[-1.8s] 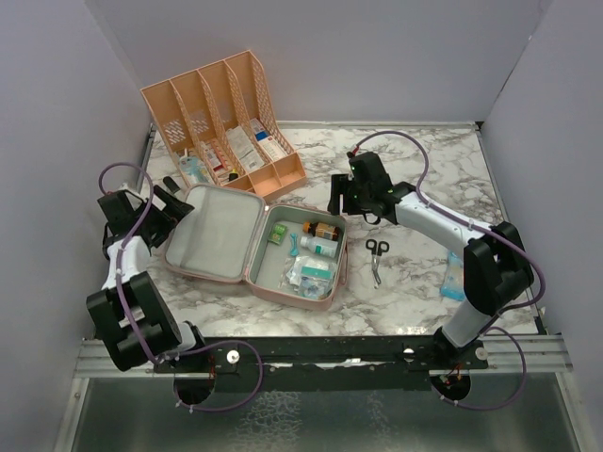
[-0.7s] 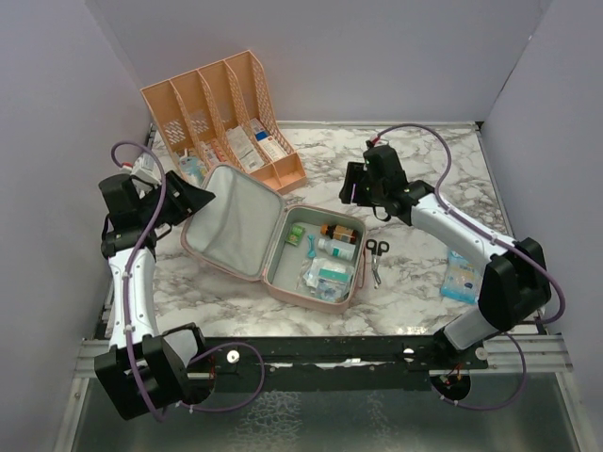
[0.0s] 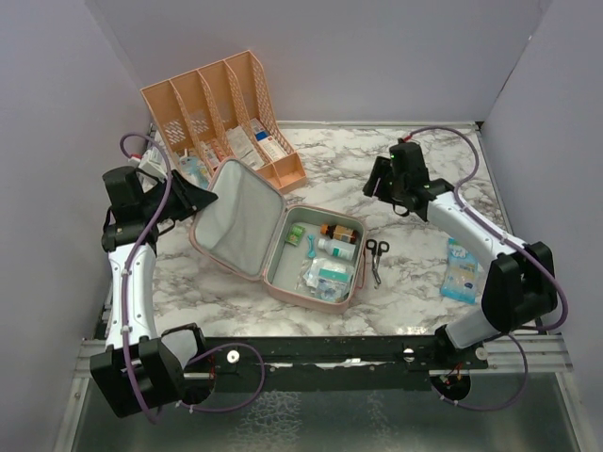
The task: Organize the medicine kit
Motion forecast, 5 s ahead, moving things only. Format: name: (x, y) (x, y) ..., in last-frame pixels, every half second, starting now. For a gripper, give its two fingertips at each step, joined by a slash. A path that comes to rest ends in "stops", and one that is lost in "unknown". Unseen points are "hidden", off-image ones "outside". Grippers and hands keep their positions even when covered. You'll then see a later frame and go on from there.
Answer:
blue plastic packet: (461, 270) (461, 270) (461, 270) (451, 264) (421, 249) (416, 244) (415, 243) (410, 226) (397, 186) (349, 166) (303, 160)
robot's left gripper: (213, 196)/(216, 194) (221, 188)/(222, 188) (222, 185)/(224, 184) (224, 183)/(226, 182) (224, 183)/(226, 182) (224, 183)/(226, 182) (225, 183)/(227, 182) (225, 183)/(227, 182) (225, 183)/(227, 182) (227, 183)/(229, 182) (235, 183)/(237, 183)
robot's right gripper: (365, 189)/(384, 194) (429, 215)/(446, 229) (467, 233)/(482, 256) (445, 240)/(458, 263) (414, 227)/(424, 245) (431, 228)/(444, 244) (429, 241)/(438, 250) (428, 239)/(429, 240) (414, 184)/(416, 185) (364, 153)/(365, 153) (318, 152)/(319, 150)

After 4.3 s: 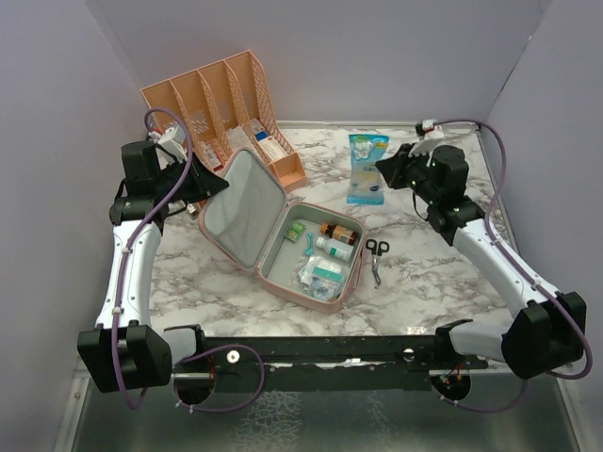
blue plastic packet: (367, 169) (321, 162) (269, 169) (251, 184) (248, 185) (247, 189) (246, 192) stops
robot's right gripper: (380, 162)/(381, 162) (337, 150)/(338, 148) (283, 160)/(283, 157) (261, 175)/(261, 173) (252, 173)/(252, 171) (243, 178)/(243, 176) (244, 190)/(245, 179) (250, 188)/(253, 172) (248, 208)/(251, 204) (234, 212)/(239, 208) (238, 206)/(244, 202)

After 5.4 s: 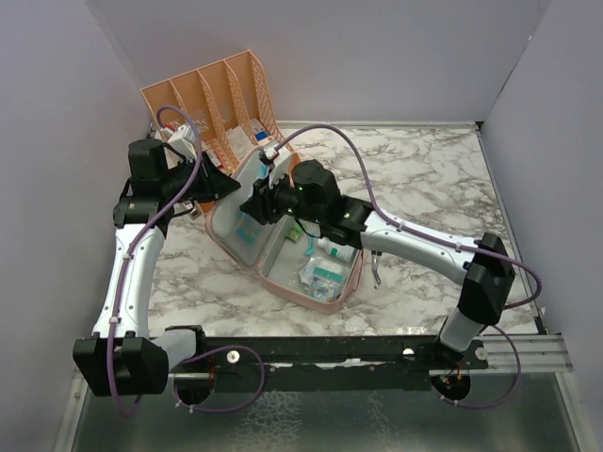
blue plastic packet: (256, 207) (259, 219) (260, 221) (261, 221) (262, 221) stops
robot's right gripper: (240, 208)/(247, 201) (246, 190)/(254, 185) (248, 191)/(254, 187) (258, 190)/(264, 187) (256, 184)/(271, 177) (252, 179)/(270, 175) (263, 188)/(279, 186) (266, 188)/(280, 187) (271, 169)/(289, 167) (340, 180)/(357, 180) (379, 229)/(396, 231)

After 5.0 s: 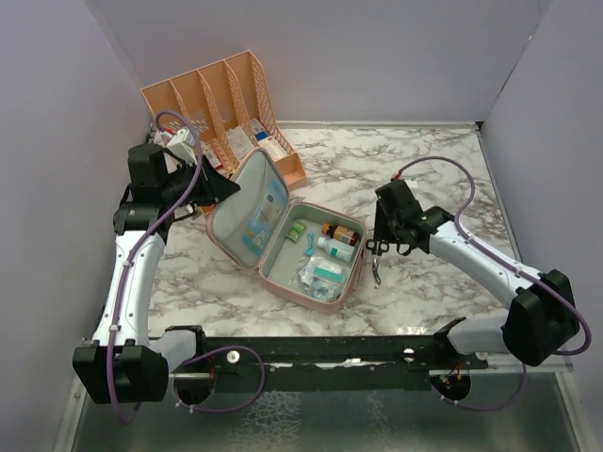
robot's right gripper: (379, 233)/(396, 235) (375, 265)/(389, 266) (374, 266)/(383, 266) (375, 263)/(381, 263) (382, 255)/(386, 256) (381, 243)/(392, 246) (383, 256)/(394, 260) (385, 256)/(390, 258) (385, 256)/(390, 257) (388, 254)/(391, 255) (382, 259)/(391, 262)

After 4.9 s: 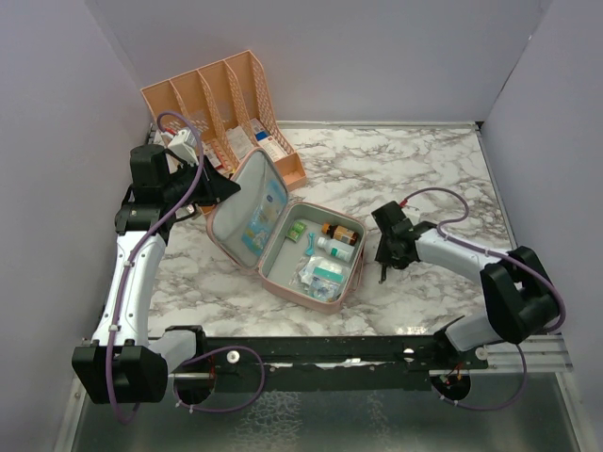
black-handled scissors: (386, 254) (386, 254) (386, 254) (385, 242) (370, 207) (307, 163) (267, 154) (248, 169) (249, 193) (253, 202) (257, 211)
robot's right gripper: (382, 259)/(392, 262) (383, 262)/(392, 265) (384, 263)/(387, 264) (384, 252)/(387, 253) (367, 217)/(370, 218) (300, 174)/(302, 174) (261, 168)/(264, 167) (245, 183)/(247, 183) (245, 206)/(248, 206) (247, 210)/(256, 212) (244, 202)/(256, 201)

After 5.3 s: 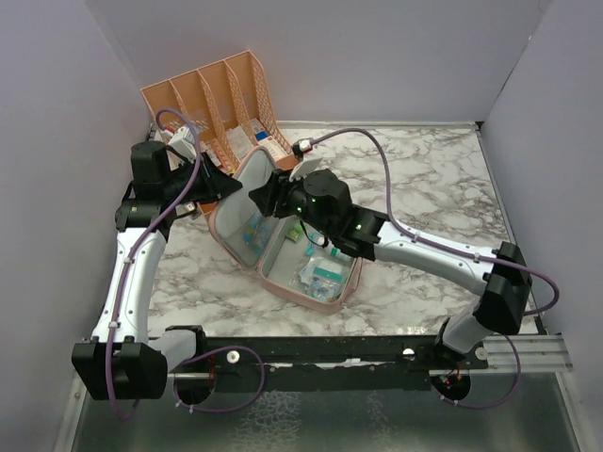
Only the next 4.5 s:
pink medicine kit case: (282, 233) (276, 233) (265, 232) (264, 233) (270, 236) (281, 241) (284, 242) (285, 243) (286, 248) (286, 250)
blue plastic packet: (264, 218) (256, 217) (242, 215) (240, 217) (242, 218) (248, 218) (250, 220) hidden hidden hidden
black-handled scissors: (259, 217) (254, 215) (243, 213) (243, 215) (245, 216) hidden hidden hidden hidden hidden
robot's left gripper: (239, 183)/(241, 183) (226, 183)/(229, 183) (210, 181)/(213, 181) (217, 184)/(229, 183) (226, 189)/(241, 189) (235, 199)/(248, 202) (242, 204)/(253, 209) (234, 201)/(251, 206) (233, 232)/(252, 225) (238, 242)/(255, 233)
robot's right gripper: (251, 192)/(265, 189) (311, 196)/(326, 195) (332, 220)/(349, 221) (328, 237)/(345, 236) (270, 212)/(280, 207) (244, 184)/(257, 186) (243, 187)/(256, 190) (270, 199)/(281, 201) (302, 232)/(317, 233) (334, 244)/(351, 246)

